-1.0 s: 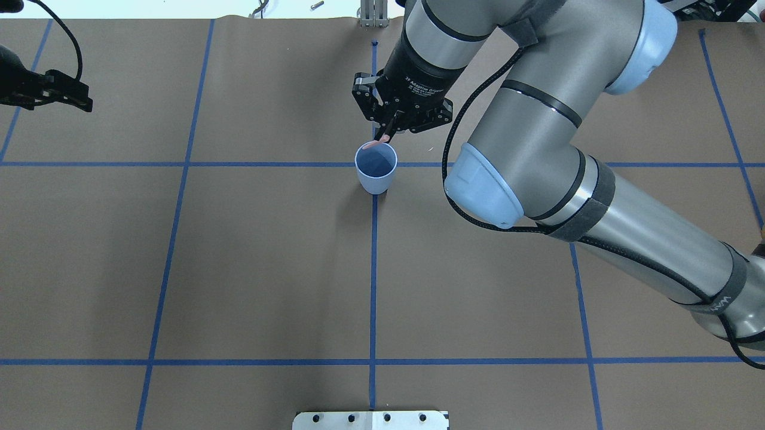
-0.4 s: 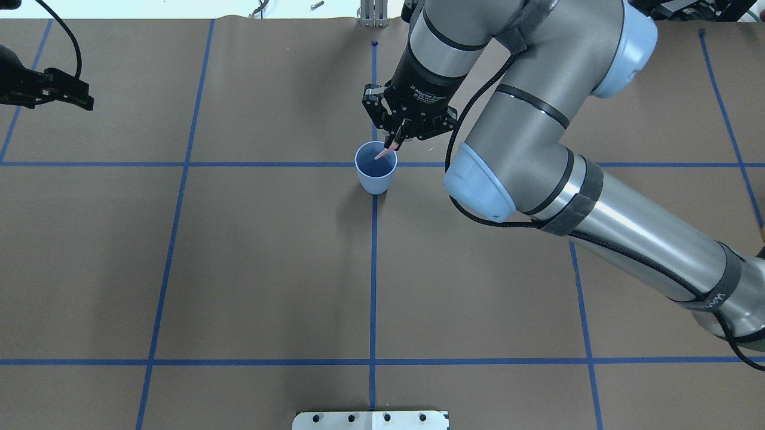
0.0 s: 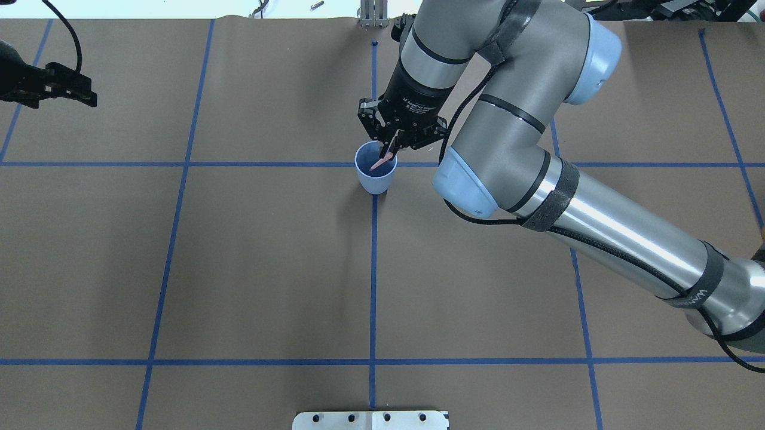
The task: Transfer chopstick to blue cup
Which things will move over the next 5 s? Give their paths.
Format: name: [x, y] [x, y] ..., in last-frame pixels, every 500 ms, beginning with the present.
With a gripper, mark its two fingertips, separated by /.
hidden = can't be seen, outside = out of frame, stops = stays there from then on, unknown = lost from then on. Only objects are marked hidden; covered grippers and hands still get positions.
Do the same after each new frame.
robot's left gripper: [37, 102]/[91, 101] [28, 105]/[82, 106] outside outside outside outside outside outside outside stops
robot's right gripper: [382, 152]/[387, 153] [395, 123]/[430, 133] [558, 95]/[605, 109] [704, 122]/[750, 125] [759, 147]/outside outside outside outside outside outside outside

